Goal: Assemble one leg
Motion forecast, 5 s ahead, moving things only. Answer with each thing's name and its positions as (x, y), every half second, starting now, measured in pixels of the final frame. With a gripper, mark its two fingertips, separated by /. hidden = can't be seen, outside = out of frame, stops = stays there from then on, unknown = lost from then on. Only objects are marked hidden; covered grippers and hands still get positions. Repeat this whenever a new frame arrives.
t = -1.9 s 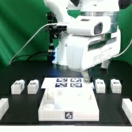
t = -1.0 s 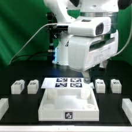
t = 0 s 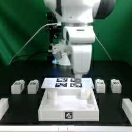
white square tabletop: (69, 104) (69, 104) (69, 105) (70, 105) (72, 106) (83, 110) (95, 114) (98, 114) (100, 114) stops
gripper: (76, 83)/(73, 76) (69, 96)/(68, 88) (68, 93)/(68, 90) (68, 92)/(68, 91) (68, 92)/(68, 91) (83, 96)/(83, 96) (92, 100)/(92, 99) (95, 100)/(94, 100) (95, 104)/(93, 97) (95, 105)/(93, 96) (95, 105)/(92, 96)

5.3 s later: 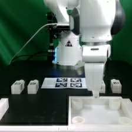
white table leg with tags: (116, 86) (116, 86) (116, 86) (116, 86) (116, 86) (116, 86) (116, 86) (117, 86) (118, 86) (118, 78) (118, 72)
gripper: (97, 98)/(98, 90) (102, 92)/(115, 86) (111, 88)/(130, 85) (111, 85)/(130, 83) (112, 84)/(131, 82) (112, 86)/(130, 85) (111, 86)/(129, 85) (116, 86)/(124, 86) (116, 86)/(124, 86) (115, 76)/(123, 74) (115, 67)/(124, 66)

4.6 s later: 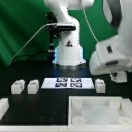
white table leg with tags: (119, 76) (118, 71) (116, 73) (118, 78) (124, 90) (125, 99) (126, 105) (126, 106) (125, 106) (124, 106) (124, 106)
gripper: (115, 75)/(124, 74) (114, 67)/(124, 66) (111, 64)/(122, 63) (108, 68)/(119, 67) (120, 81)/(131, 80) (117, 88)/(129, 87) (118, 95)/(130, 93) (118, 97)/(130, 95) (112, 98)/outside (111, 98)/outside (108, 97)/outside

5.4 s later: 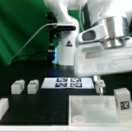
white table leg with tags: (124, 106) (124, 106) (125, 106) (125, 106) (126, 107) (126, 107) stops
gripper: (107, 95)/outside (113, 99)/outside (118, 99)/outside (119, 99)/outside (118, 98)/(130, 101) (121, 96)/(125, 101) (113, 96)/outside (110, 100)/outside (117, 100)/outside (120, 99)/(129, 103) (121, 98)/(124, 103)

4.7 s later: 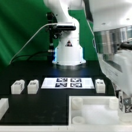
gripper: (121, 98)/(126, 103) (120, 97)/(127, 105) (115, 98)/outside (112, 100)/outside (120, 100)/outside (126, 99)/(128, 103) (127, 97)/(128, 105) (121, 98)/outside (118, 102)/outside (124, 103)/outside (127, 103)/(130, 109)

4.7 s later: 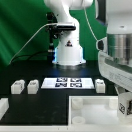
gripper: (125, 103)/outside (127, 103)/(130, 109) (118, 102)/outside (115, 106)/outside (121, 106)/outside (120, 105)/(125, 110) (124, 104)/(124, 110) (122, 102)/outside (118, 102)/outside (120, 104)/outside (121, 104)/(131, 108)

